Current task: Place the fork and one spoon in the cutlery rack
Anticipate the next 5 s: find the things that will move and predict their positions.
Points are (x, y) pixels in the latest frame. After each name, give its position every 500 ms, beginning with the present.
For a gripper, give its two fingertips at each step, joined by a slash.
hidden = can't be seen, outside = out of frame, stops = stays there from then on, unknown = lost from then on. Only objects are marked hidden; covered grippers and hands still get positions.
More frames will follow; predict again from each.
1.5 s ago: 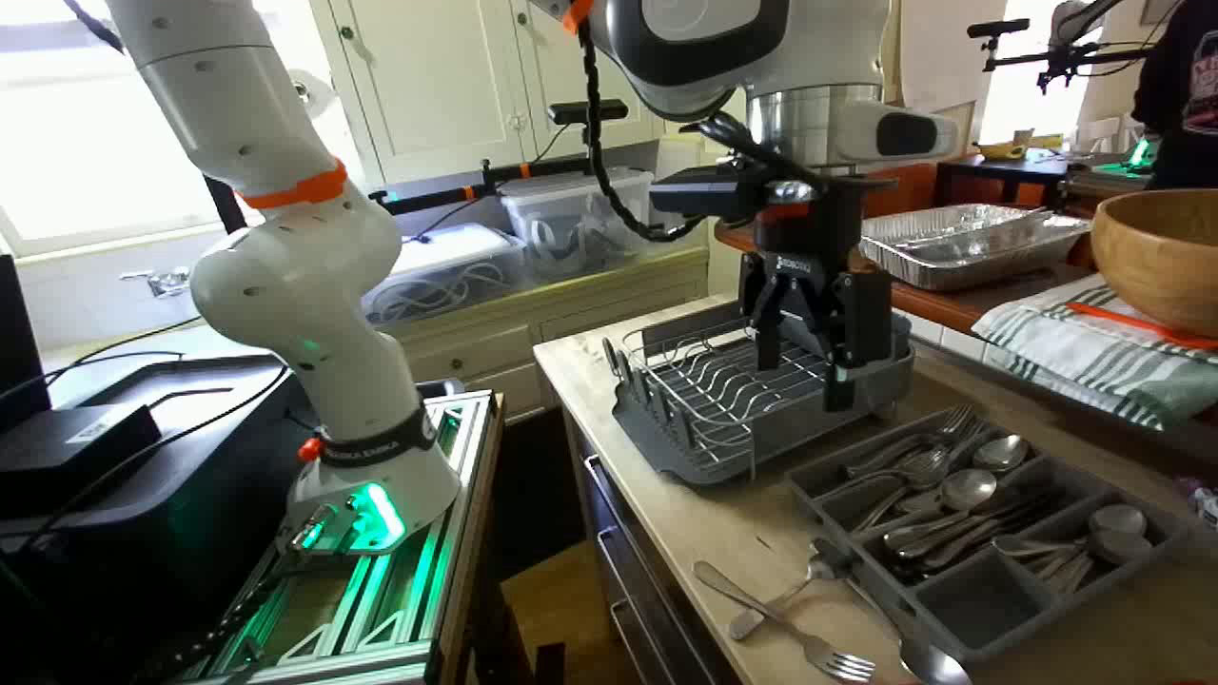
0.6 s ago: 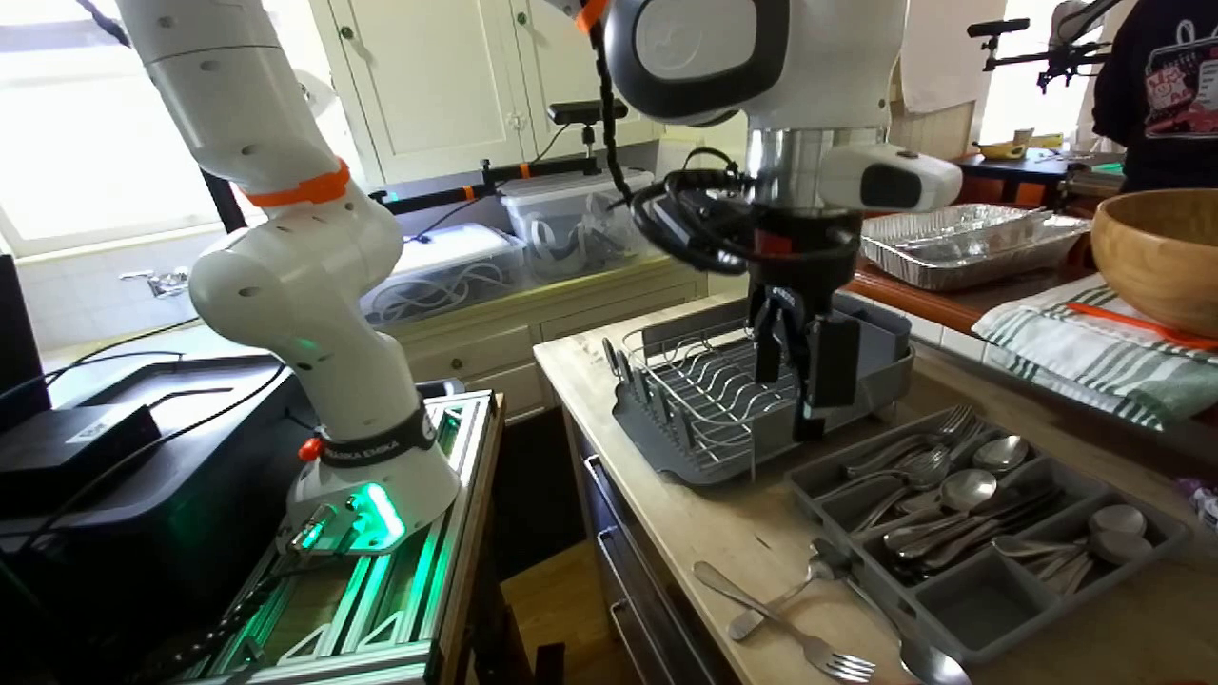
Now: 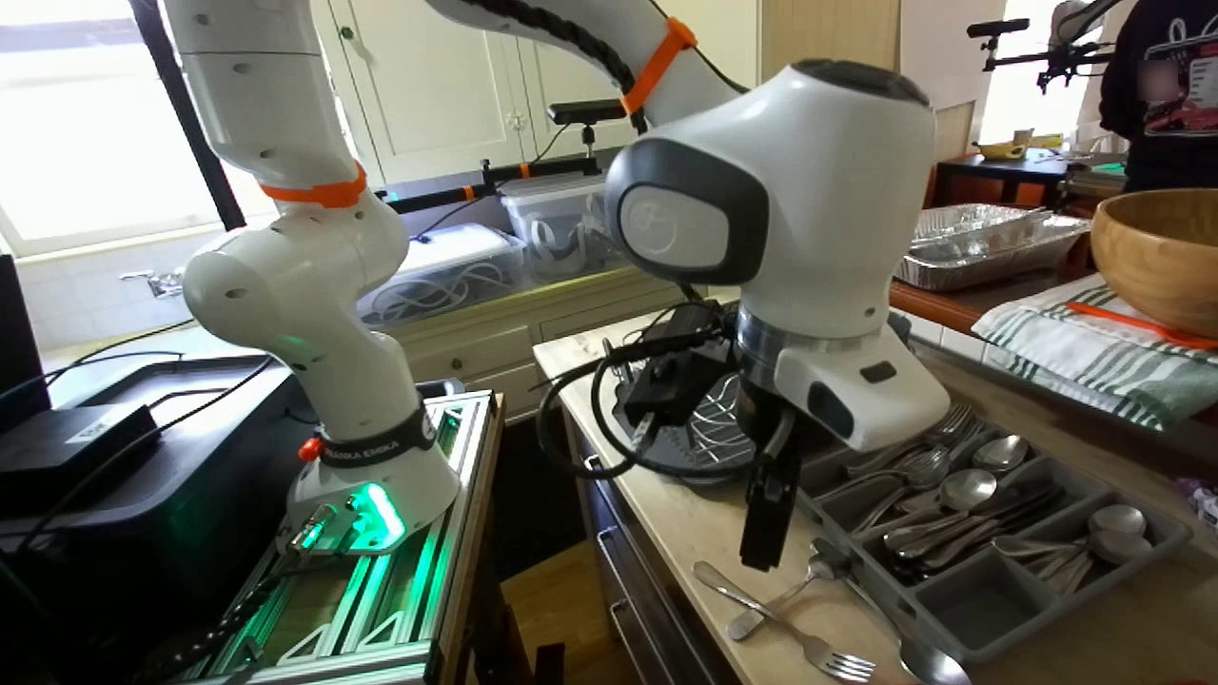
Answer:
silver fork: (786, 624) hidden hidden (786, 624) (786, 624) (786, 624) (786, 624) (786, 624) (787, 622) (785, 599) (804, 550)
gripper: (755, 565)/(767, 486) (719, 635)/(754, 553) outside/(763, 628) outside/(798, 635) (791, 678)/(818, 596) (794, 669)/(826, 591) (777, 655)/(820, 589) (765, 649)/(800, 606) (779, 633)/(786, 625) (784, 611)/(788, 605) (793, 569)/(794, 562)

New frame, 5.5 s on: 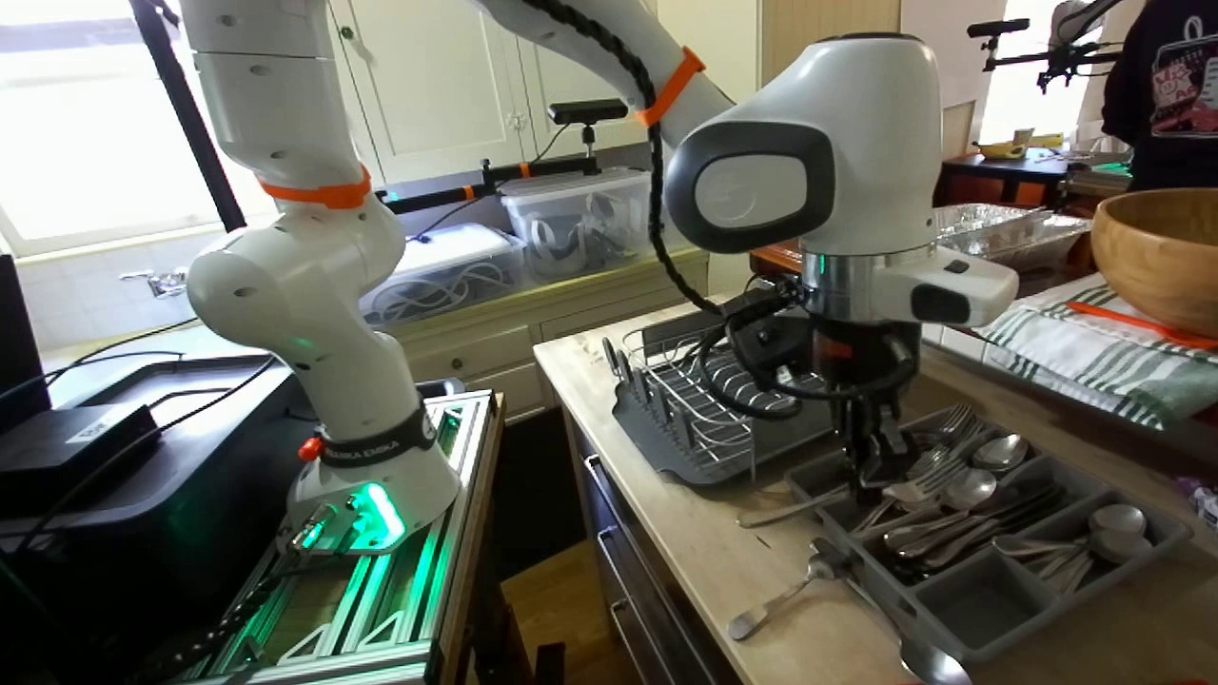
silver fork: (855, 493) (860, 488) (891, 436) (894, 441) (898, 446) (902, 451) stops
gripper: (867, 505)/(863, 499) (872, 503)/(868, 497) (907, 438)/(901, 434) (881, 451)/(875, 448) (889, 460)/(880, 455) (921, 446)/(880, 426) (938, 462)/(874, 430) (861, 533)/(799, 486) (764, 572)/(717, 520) (767, 576)/(731, 519) (768, 582)/(724, 525)

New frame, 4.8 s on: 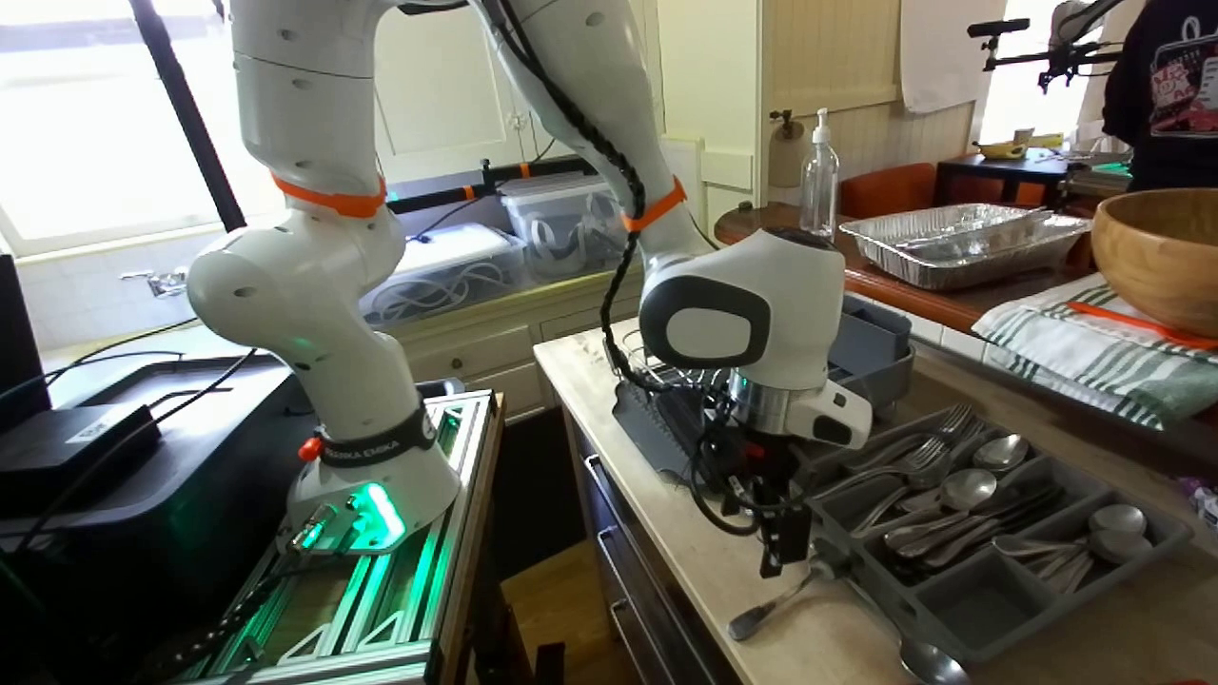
gripper: (769, 573)/(731, 517) (778, 599)/(727, 540) outside/(783, 633) outside/(794, 619) outside/(794, 620) outside/(775, 610) (793, 653)/(743, 578) (805, 605)/(761, 551) (800, 611)/(769, 574) (793, 602)/(787, 596) (784, 610)/(778, 603)

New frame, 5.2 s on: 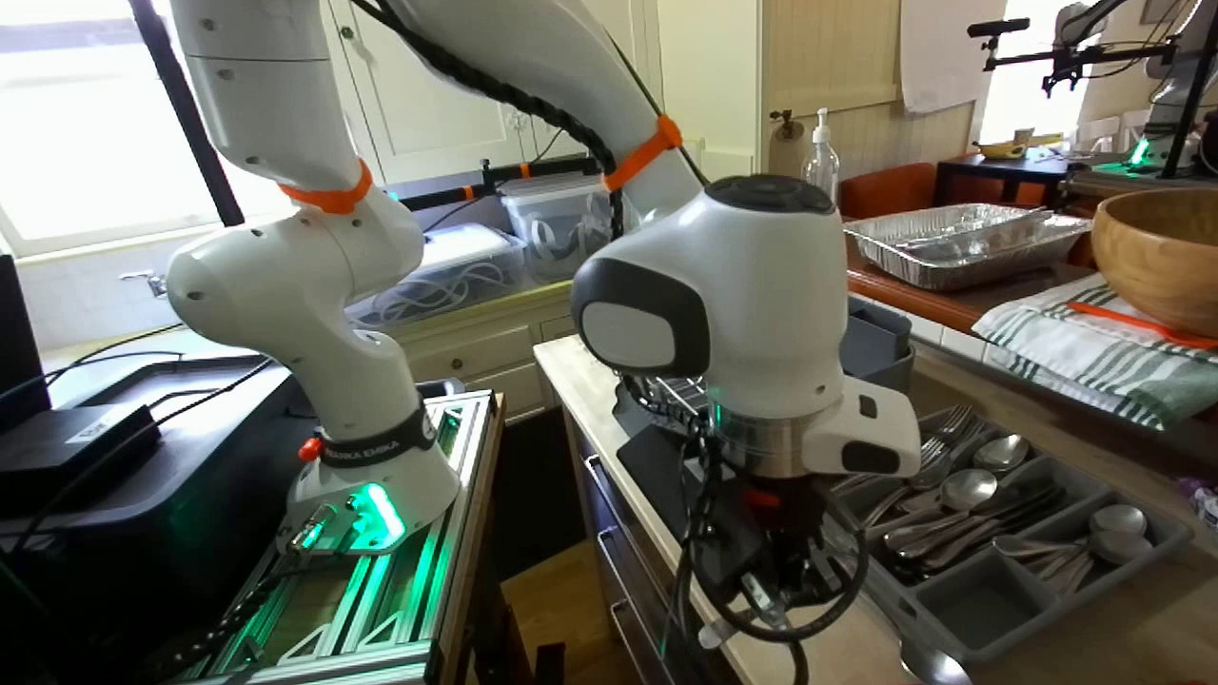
silver spoon: (769, 597) (849, 503) (868, 457) (872, 407) (877, 421) (890, 463) (900, 482) (910, 493) stops
gripper: (781, 609)/(774, 601) (857, 509)/(848, 503) (880, 440)/(872, 435) (876, 408)/(868, 404) (877, 427)/(871, 423) (889, 476)/(883, 471) (912, 489)/(905, 485) (925, 493)/(901, 477) (1011, 466)/(935, 426) (961, 480)/(882, 426) (870, 508)/(806, 448)

